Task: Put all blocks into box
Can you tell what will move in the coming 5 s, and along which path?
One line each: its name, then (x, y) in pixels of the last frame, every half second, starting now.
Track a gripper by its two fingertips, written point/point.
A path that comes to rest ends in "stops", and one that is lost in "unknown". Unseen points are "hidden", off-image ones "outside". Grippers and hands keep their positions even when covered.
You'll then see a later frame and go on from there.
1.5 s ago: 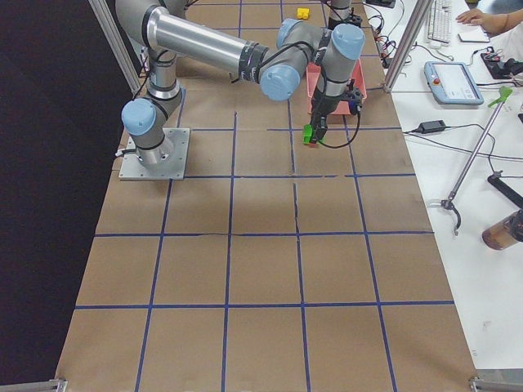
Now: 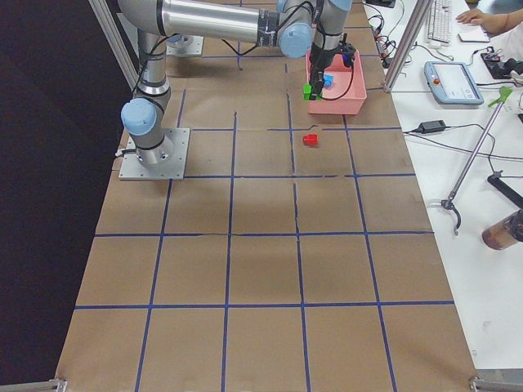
green block: (311, 92) (319, 85) (327, 79) (333, 73) (332, 85) (332, 91) stops
yellow block: hidden hidden hidden (303, 13) hidden hidden hidden hidden (323, 16) (330, 31) (337, 48)
robot's left gripper: (320, 9)/(320, 17) outside/(309, 7) (308, 0)/(305, 9) (308, 4)/(305, 12) (306, 10)/(303, 19) (302, 13)/(301, 18) (302, 13)/(301, 14) (308, 12)/(308, 14) (322, 25)/(323, 27) (331, 46)/(331, 47) (333, 51)/(336, 54)
robot's right gripper: (310, 82)/(311, 92) (314, 64)/(315, 73) (327, 73)/(328, 82) (332, 69)/(334, 79) (332, 60)/(333, 76) (332, 70)/(332, 86) (327, 99)/(325, 115) (316, 117)/(315, 134) (313, 129)/(312, 145) (309, 134)/(309, 146) (309, 137)/(309, 143)

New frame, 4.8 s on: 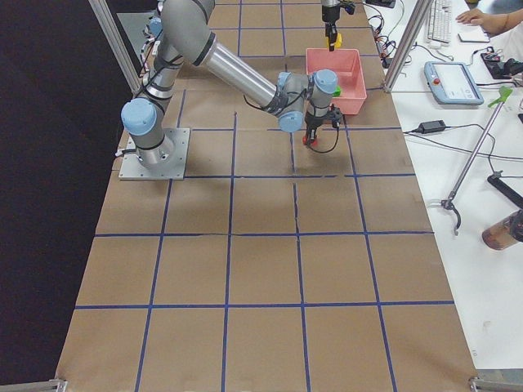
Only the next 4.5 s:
red block: (310, 140) (316, 126) (322, 109) (328, 80) (331, 67) (333, 67) (336, 74) (339, 81) stops
yellow block: (334, 40) (342, 60) (347, 74) stops
robot's left gripper: (333, 52)/(334, 53) (332, 45)/(337, 50) (319, 21)/(324, 27) outside/(295, 0) outside outside/(290, 2) outside outside stops
robot's right gripper: (308, 138)/(308, 144) (313, 131)/(313, 137) (322, 109)/(321, 116) (327, 80)/(326, 86) (328, 64)/(328, 70) (331, 65)/(331, 75) (337, 61)/(338, 75) (335, 56)/(336, 71) (306, 64)/(306, 80) (280, 57)/(280, 73)

